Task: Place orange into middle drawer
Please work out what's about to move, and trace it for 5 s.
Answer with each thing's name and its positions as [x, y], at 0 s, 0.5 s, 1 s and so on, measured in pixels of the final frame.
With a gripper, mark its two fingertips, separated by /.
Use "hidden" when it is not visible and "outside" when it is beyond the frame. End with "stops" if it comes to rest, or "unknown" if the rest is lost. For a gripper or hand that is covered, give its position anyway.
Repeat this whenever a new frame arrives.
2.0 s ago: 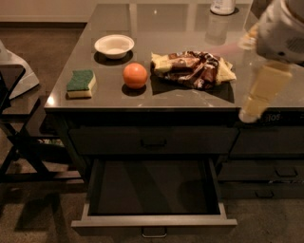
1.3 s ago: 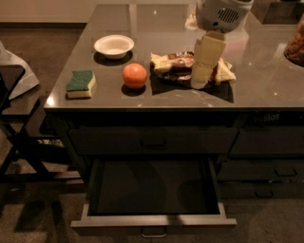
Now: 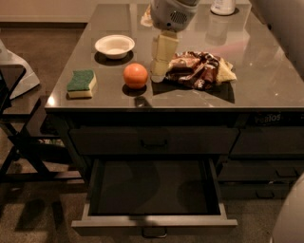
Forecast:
robot gripper: [157, 79]/[143, 22] [154, 79]/[140, 23] [145, 83]/[130, 29] [136, 87]/[122, 37] [136, 89]/[123, 42] [137, 91]/[126, 47] [137, 95]/[127, 54] [138, 97]/[128, 57] [137, 96]/[129, 61] [135, 93]/[131, 65] [133, 91]/[132, 69]

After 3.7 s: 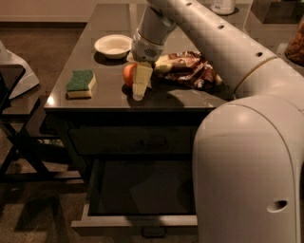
orange: [135, 76] [135, 76] [136, 77] [136, 77] [135, 78] [135, 78] [136, 80] [141, 88] [143, 90] [142, 112] [142, 131]
robot gripper: [138, 98]/[129, 58] [136, 95]/[130, 62] [135, 92]/[131, 66] [133, 91]/[131, 69] [133, 91]/[131, 69] [132, 92]/[131, 69] [132, 94]/[132, 71] [137, 103]/[136, 77] [138, 105]/[137, 80] [135, 128]/[136, 101] [134, 148]/[136, 121]

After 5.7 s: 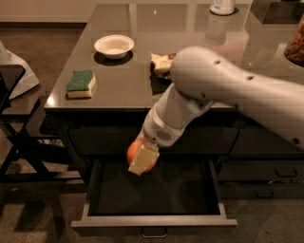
orange: [142, 156] [138, 180] [136, 189] [135, 193] [134, 201] [135, 203] [135, 203] [140, 205] [143, 203] [145, 200] [144, 198]
robot gripper: [134, 173]/[135, 146] [129, 195]/[131, 171] [127, 202]/[130, 180] [126, 205]/[129, 184] [124, 212]/[128, 193] [125, 213]/[128, 195] [125, 213]/[129, 195] [129, 213]/[133, 197] [133, 209]/[136, 196] [134, 205]/[138, 193] [134, 203]/[137, 192]

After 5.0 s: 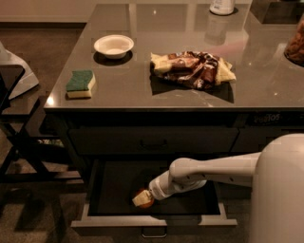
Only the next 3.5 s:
orange: [144, 198] [144, 198] [144, 198] [143, 199] [143, 199] [143, 199] [137, 203] [131, 206]
robot gripper: [134, 203]/[137, 192] [134, 203]/[137, 192] [134, 203]/[137, 192] [134, 203]/[136, 192] [133, 204]/[136, 193] [133, 204]/[136, 193] [130, 206]/[137, 189] [127, 208]/[139, 185]

